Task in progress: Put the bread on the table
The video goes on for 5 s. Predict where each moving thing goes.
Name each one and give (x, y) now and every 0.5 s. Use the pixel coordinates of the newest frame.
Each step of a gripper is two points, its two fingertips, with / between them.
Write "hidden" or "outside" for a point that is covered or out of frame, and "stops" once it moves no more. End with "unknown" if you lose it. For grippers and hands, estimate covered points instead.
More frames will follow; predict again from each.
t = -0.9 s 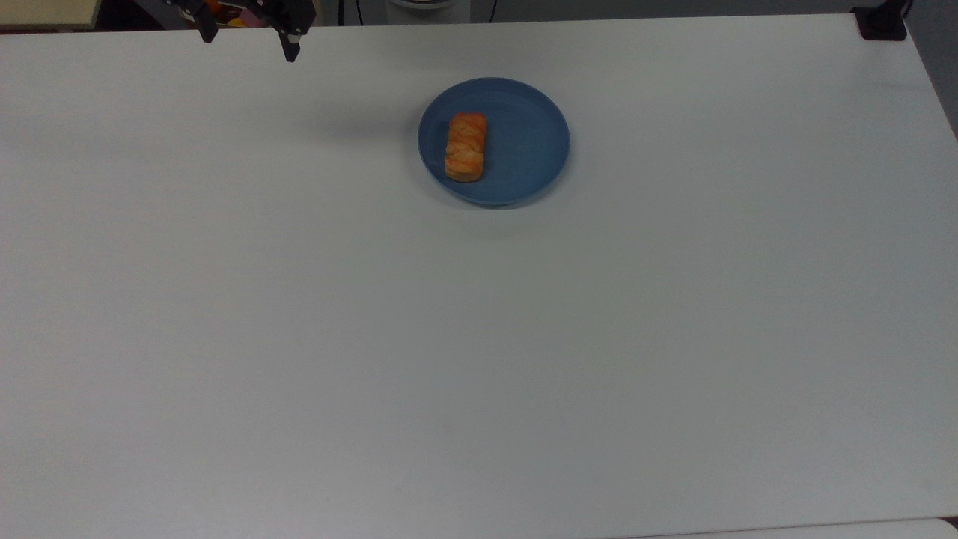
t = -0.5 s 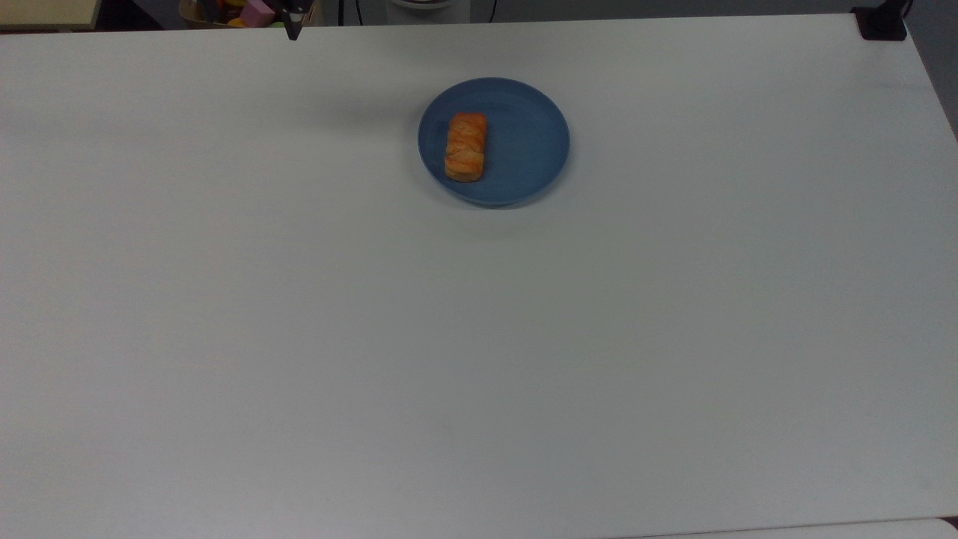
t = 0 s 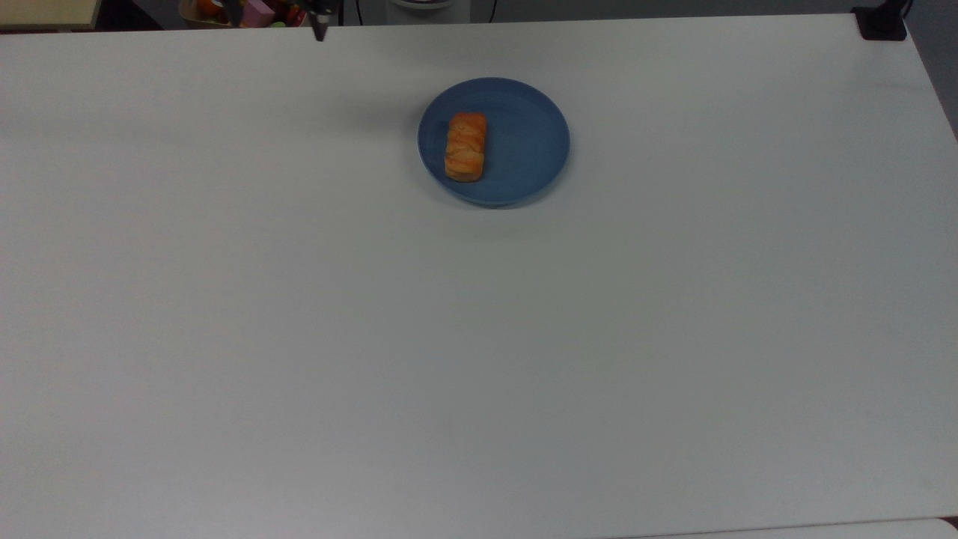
golden bread roll: (465, 147) (465, 147) (465, 147) (466, 147) (468, 150) (463, 128) (416, 52) (263, 46) (206, 100) (215, 139) (230, 161)
black robot gripper: (237, 24)/(320, 40) (342, 83)/(420, 89) (410, 121)/(479, 131) (439, 141)/(496, 149) (454, 149)/(484, 154) (449, 128)/(472, 132) (402, 51)/(428, 55) (248, 41)/(276, 47) (189, 98)/(216, 110) (198, 140)/(225, 149) (201, 154)/(251, 161)

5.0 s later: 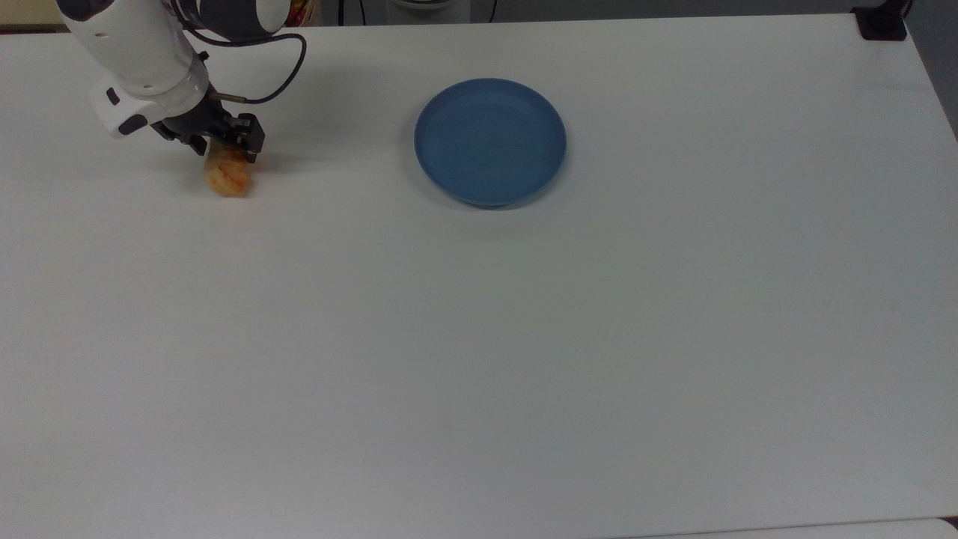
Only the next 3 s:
black robot gripper: (201, 154)/(251, 162) (189, 152)/(254, 161) (164, 136)/(228, 148) (140, 117)/(204, 131) (123, 103)/(190, 120) outside outside

